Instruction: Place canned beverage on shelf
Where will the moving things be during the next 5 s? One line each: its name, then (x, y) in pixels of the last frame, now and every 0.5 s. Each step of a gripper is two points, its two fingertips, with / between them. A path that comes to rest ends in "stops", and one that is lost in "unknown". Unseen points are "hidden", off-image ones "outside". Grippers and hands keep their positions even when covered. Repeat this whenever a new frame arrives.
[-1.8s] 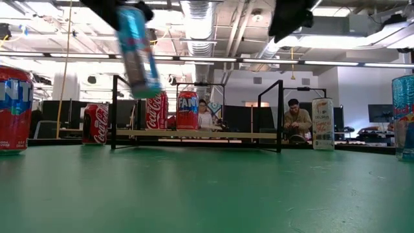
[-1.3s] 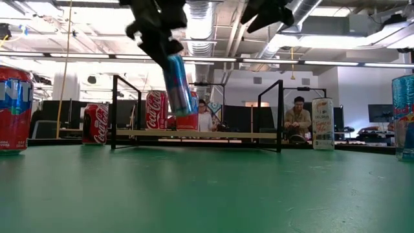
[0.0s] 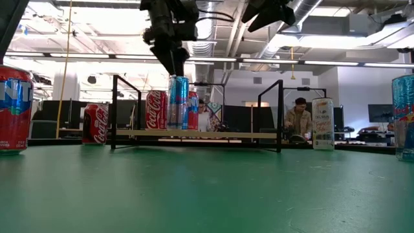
blue and silver Red Bull can: (178, 103) (178, 103) (178, 103) (178, 103) (178, 103) (179, 104) (201, 100) (215, 102) (222, 104) (226, 105) (225, 108)
robot's left gripper: (181, 81)/(173, 75) (151, 45)/(146, 34) (109, 23)/(105, 11) (98, 17)/(93, 2) (96, 21)/(91, 6) (95, 22)/(90, 8) (95, 23)/(91, 9) (94, 24)/(91, 9) (94, 26)/(93, 11) stops
robot's right gripper: (243, 24)/(249, 33) (213, 26)/(220, 34) (179, 40)/(190, 52) (168, 64)/(184, 74) (165, 85)/(183, 91) (171, 86)/(184, 90) (192, 81)/(204, 83) (210, 86)/(220, 89) (214, 89)/(226, 92) (218, 90)/(232, 93) (213, 92)/(228, 94)

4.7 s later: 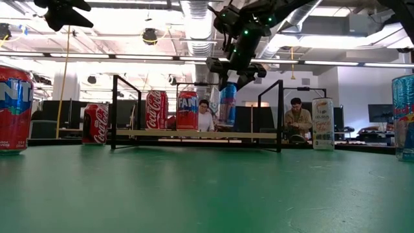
white Celsius can: (323, 124) (323, 124) (323, 124) (323, 124) (323, 124) (323, 124) (323, 124) (323, 124) (323, 124) (320, 121) (314, 112)
robot's left gripper: (94, 26)/(92, 11) (93, 27)/(90, 12) (93, 27)/(90, 12) (92, 27)/(89, 11) (91, 28)/(88, 12) (92, 29)/(90, 14) (95, 35)/(96, 22) (105, 39)/(106, 26) stops
robot's right gripper: (219, 89)/(234, 91) (214, 96)/(229, 97) (214, 96)/(229, 96) (212, 95)/(228, 96) (208, 87)/(228, 88) (222, 53)/(241, 54) (288, 63)/(308, 61) (303, 90)/(326, 89) (310, 102)/(334, 100) (308, 105)/(332, 105) (312, 105)/(330, 105)

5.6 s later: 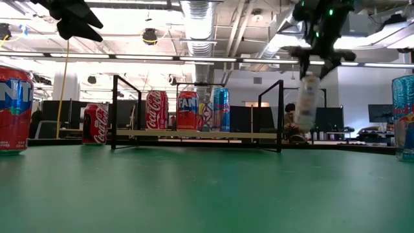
white Celsius can: (307, 102) (273, 55) (254, 71) (250, 89) (249, 101) (247, 106) stops
robot's right gripper: (299, 80)/(316, 82) (273, 27)/(286, 33) (249, 48)/(262, 52) (244, 71)/(258, 74) (240, 81)/(252, 83) (240, 85)/(252, 88) stops

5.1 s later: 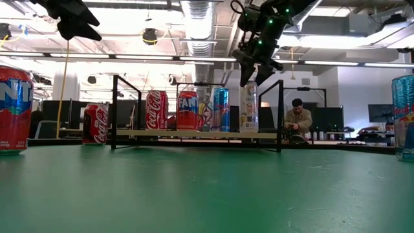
robot's left gripper: (102, 39)/(100, 25) (102, 39)/(100, 25) (102, 39)/(100, 25) (102, 39)/(100, 25) (102, 39)/(100, 25) (102, 39)/(101, 25) (107, 36)/(106, 21) (119, 37)/(117, 22) (118, 54)/(121, 44) (104, 62)/(113, 56) (94, 76)/(107, 73)
robot's right gripper: (241, 86)/(253, 88) (241, 86)/(254, 89) (240, 85)/(254, 88) (242, 71)/(256, 75) (239, 56)/(253, 63) (229, 42)/(241, 52) (254, 13)/(263, 30) outside/(303, 12) outside/(301, 7) outside/(283, 12) outside/(280, 17)

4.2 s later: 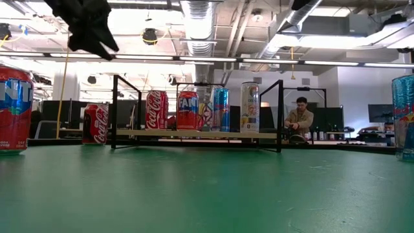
robot's left gripper: (113, 59)/(118, 51) (99, 66)/(110, 61) (99, 75)/(112, 71) (117, 64)/(128, 57) (123, 60)/(130, 57) (109, 82)/(119, 79) (100, 96)/(110, 94) (102, 102)/(109, 101) (107, 102)/(110, 100) (105, 102)/(109, 102) (104, 105)/(108, 105)
robot's right gripper: outside/(295, 11) outside/(281, 15) outside/(278, 16) outside/(278, 16) outside/(278, 13) outside/(277, 14) outside/(274, 18) outside/(271, 21) outside/(269, 24) stops

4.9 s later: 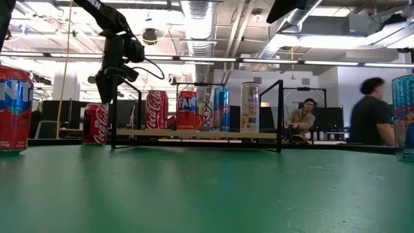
red Coca-Cola can: (95, 124) (94, 124) (94, 124) (94, 124) (95, 115) (98, 104) (100, 93) (96, 64) (108, 34) (130, 21) (128, 38)
robot's left gripper: (105, 103)/(109, 103) (100, 114)/(102, 114) (91, 117)/(91, 116) (90, 119)/(90, 119) (96, 109)/(98, 109) (96, 107)/(97, 108) (96, 87)/(96, 89) (91, 58)/(90, 57) (94, 38)/(90, 36) (142, 13)/(126, 2) (155, 41)/(132, 33)
robot's right gripper: outside/(270, 24) outside/(270, 24) outside/(270, 24) outside/(270, 24) (264, 2)/(268, 26) (263, 3)/(268, 27) (262, 3)/(266, 27) (250, 4)/(257, 26) outside/(238, 14) outside/(247, 14) outside/(253, 21)

